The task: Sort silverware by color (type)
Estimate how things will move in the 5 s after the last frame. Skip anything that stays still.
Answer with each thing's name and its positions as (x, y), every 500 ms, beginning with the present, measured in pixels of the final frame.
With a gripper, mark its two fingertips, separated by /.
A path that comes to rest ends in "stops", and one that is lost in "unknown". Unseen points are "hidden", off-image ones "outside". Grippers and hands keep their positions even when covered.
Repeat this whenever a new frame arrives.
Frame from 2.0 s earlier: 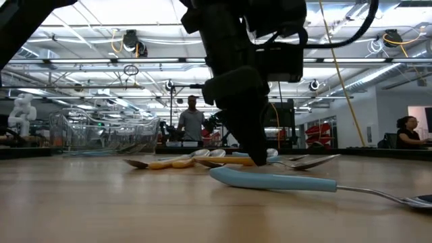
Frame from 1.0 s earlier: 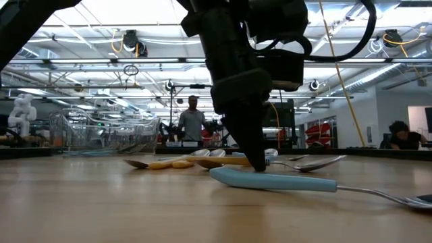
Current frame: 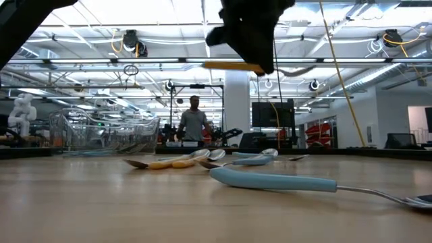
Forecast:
yellow-handled spoon: (257, 68) (238, 47) (220, 25) (206, 8) hidden hidden hidden hidden hidden hidden hidden
robot's left gripper: (263, 75)/(267, 74) (237, 62)/(244, 60) (203, 40)/(212, 38) outside outside outside outside outside outside outside outside

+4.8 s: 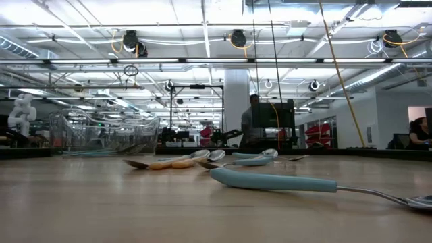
robot's left gripper: outside outside outside outside outside outside outside outside (210, 2)/outside (230, 45)/(246, 35) (247, 51)/(263, 39)
robot's right gripper: outside outside outside outside outside outside outside outside (325, 7)/(325, 7) (348, 21)/(348, 21) outside

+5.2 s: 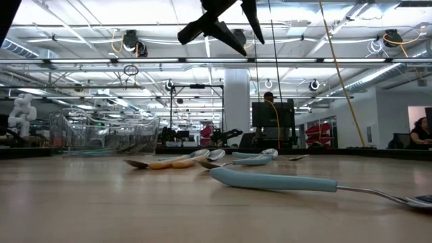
yellow-handled spoon: (198, 159) (198, 159) (198, 159) (198, 159) (198, 159) (198, 159) (198, 159) (198, 159) (198, 159) (201, 159) (208, 160)
robot's left gripper: (248, 53)/(265, 42) (247, 61)/(262, 49) (198, 82)/(215, 77) (184, 80)/(195, 74) (185, 95)/(202, 92) (177, 130)/(196, 130) (174, 141)/(192, 143) (170, 140)/(180, 142) (180, 152)/(191, 154) (177, 155)/(188, 158) (181, 166)/(192, 169)
robot's right gripper: outside outside (351, 10)/(351, 10) (347, 20)/(347, 20) (346, 26)/(346, 26) (347, 25)/(347, 25) (350, 22)/(350, 22) (346, 18)/(346, 18) stops

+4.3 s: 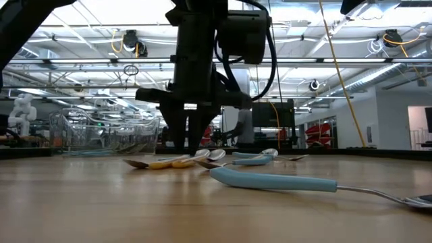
yellow-handled spoon: (179, 160) (185, 160) (191, 160) (200, 160) (199, 158) (196, 145) (183, 138) (166, 156) (169, 163) stops
yellow-handled spoon: (198, 159) (205, 160) (211, 160) (223, 160) stops
robot's left gripper: (180, 153)/(190, 155) (176, 165)/(187, 168) (188, 167)/(198, 169) (198, 166)/(204, 168) (202, 165)/(206, 166) (195, 147)/(197, 147) (194, 117)/(196, 117) (198, 139)/(198, 139) (180, 142)/(191, 144) (174, 146)/(188, 149) (174, 160)/(188, 164)
robot's right gripper: (345, 16)/(346, 16) (345, 16)/(346, 16) (345, 15)/(345, 16) (341, 12)/(341, 12) (339, 11)/(339, 11) (323, 8)/(324, 8) (318, 15)/(319, 16) (326, 12)/(327, 12) (364, 12)/(364, 13) (365, 13)/(365, 14) (371, 9)/(371, 10)

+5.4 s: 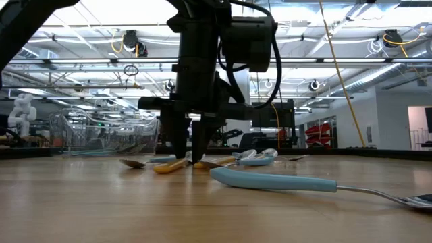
yellow-handled spoon: (178, 163) (190, 163) (185, 163) (180, 158) (185, 140) (189, 121) (193, 90) (180, 58) (155, 33) (131, 7) hidden
yellow-handled spoon: (225, 160) (225, 160) (236, 159) (240, 159) stops
blue-handled spoon: (239, 163) (239, 163) (245, 163) stops
robot's left gripper: (183, 169)/(198, 173) (195, 171)/(204, 174) (200, 170)/(201, 170) (194, 156)/(195, 156) (200, 146)/(201, 146) (213, 129)/(213, 129) (220, 88)/(221, 88) (208, 44)/(208, 43) (181, 24)/(181, 23) (164, 9)/(164, 8) outside
robot's right gripper: (374, 7)/(374, 8) (365, 1)/(365, 2) (366, 1)/(366, 1) (363, 3)/(363, 3) (360, 4)/(360, 5) outside/(345, 2) outside outside outside outside outside

